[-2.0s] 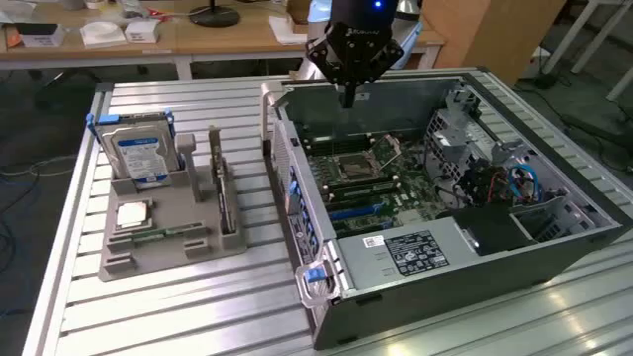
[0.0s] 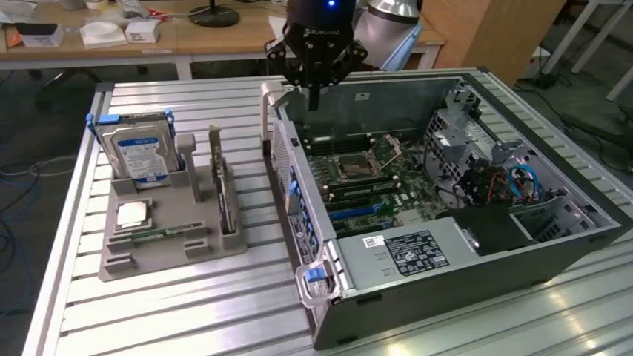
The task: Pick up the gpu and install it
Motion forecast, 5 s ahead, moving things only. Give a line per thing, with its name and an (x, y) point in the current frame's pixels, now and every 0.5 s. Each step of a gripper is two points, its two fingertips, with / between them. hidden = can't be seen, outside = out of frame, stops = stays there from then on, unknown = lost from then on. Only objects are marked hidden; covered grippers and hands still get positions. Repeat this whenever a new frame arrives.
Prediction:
gripper: (310, 108)/(310, 108) (299, 109)/(299, 109) (289, 110)/(289, 110) (278, 111)/(277, 111) (268, 112)/(267, 112) (259, 113)/(259, 113) (250, 114)/(249, 114) (240, 114)/(240, 114) (230, 115)/(230, 115) (220, 116)/(220, 116) (210, 117)/(210, 117)

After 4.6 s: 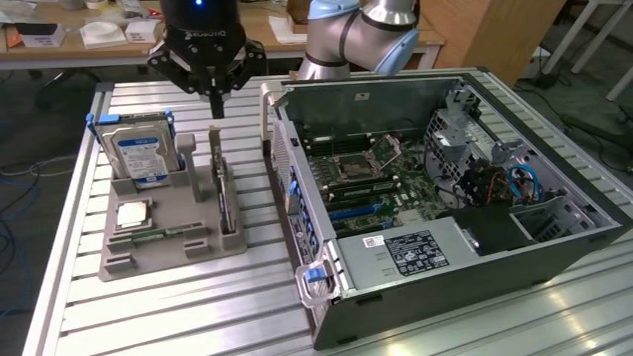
gripper: (218, 117)/(218, 117) (208, 117)/(208, 118) (207, 118)/(206, 118) (207, 118)/(206, 118) (215, 117)/(198, 118) (223, 115)/(189, 118) (225, 115)/(186, 120) (224, 118)/(186, 125) (225, 124)/(187, 131) (226, 129)/(189, 135) (227, 135)/(191, 140)

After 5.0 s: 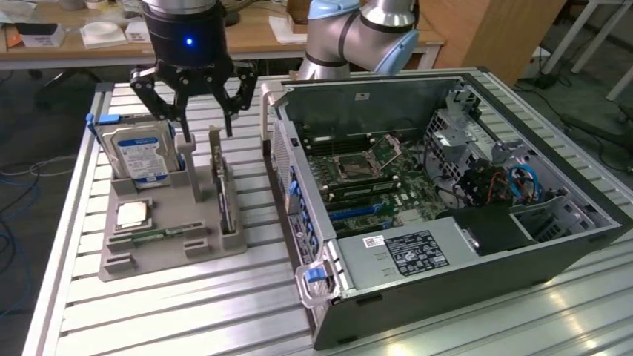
gripper: (227, 135)/(191, 140) (228, 140)/(192, 145) (228, 145)/(192, 150) (228, 150)/(192, 155) (228, 154)/(193, 159) (229, 159)/(194, 164) (229, 163)/(195, 169) (230, 167)/(196, 173) (230, 172)/(197, 177) (230, 176)/(198, 181) (230, 179)/(198, 185)

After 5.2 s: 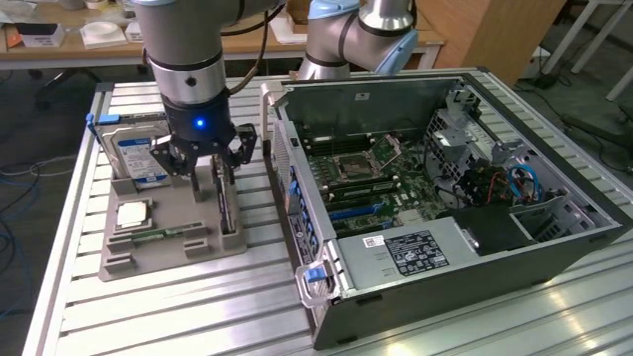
gripper: (230, 181)/(199, 186) (231, 185)/(199, 190) (231, 188)/(200, 194) (232, 191)/(201, 196) (232, 191)/(201, 196) (233, 192)/(202, 197) (234, 193)/(204, 198) (238, 193)/(207, 197) stops

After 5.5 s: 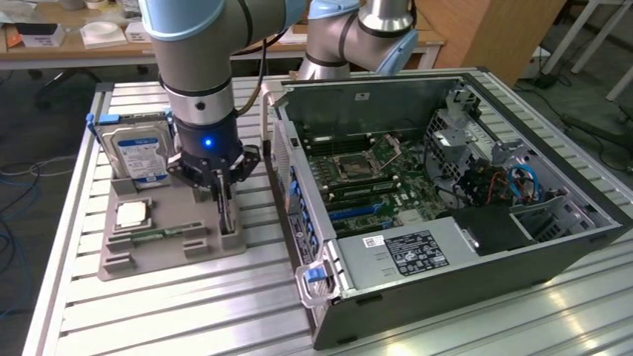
graphics card: (222, 186) (222, 186) (222, 186) (222, 186) (222, 186) (220, 180) (219, 175) (218, 169) (217, 166) (217, 163) (216, 161)
gripper: (229, 196)/(216, 198) (227, 196)/(217, 197) (227, 196)/(217, 197) (227, 196)/(217, 197) (227, 196)/(217, 197) (227, 190)/(216, 191) (226, 182)/(215, 183) (225, 177)/(214, 178) (224, 173)/(213, 175) (224, 170)/(213, 172) (224, 168)/(212, 170)

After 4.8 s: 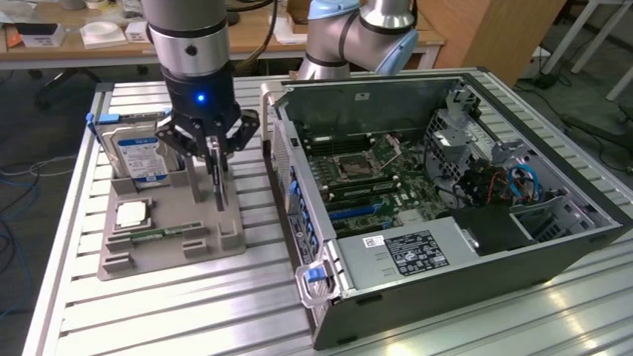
graphics card: (217, 162) (216, 158) (215, 153) (214, 142) (212, 131) (211, 121) (210, 111) (214, 106) (225, 101) (239, 98) (254, 97)
gripper: (224, 169)/(213, 171) (223, 165)/(212, 167) (222, 158)/(211, 160) (221, 148)/(209, 149) (219, 136)/(207, 137) (217, 123)/(204, 124) (216, 115)/(203, 116) (217, 110)/(203, 112) (228, 106)/(215, 108) (243, 104)/(230, 105) (256, 102)/(243, 103)

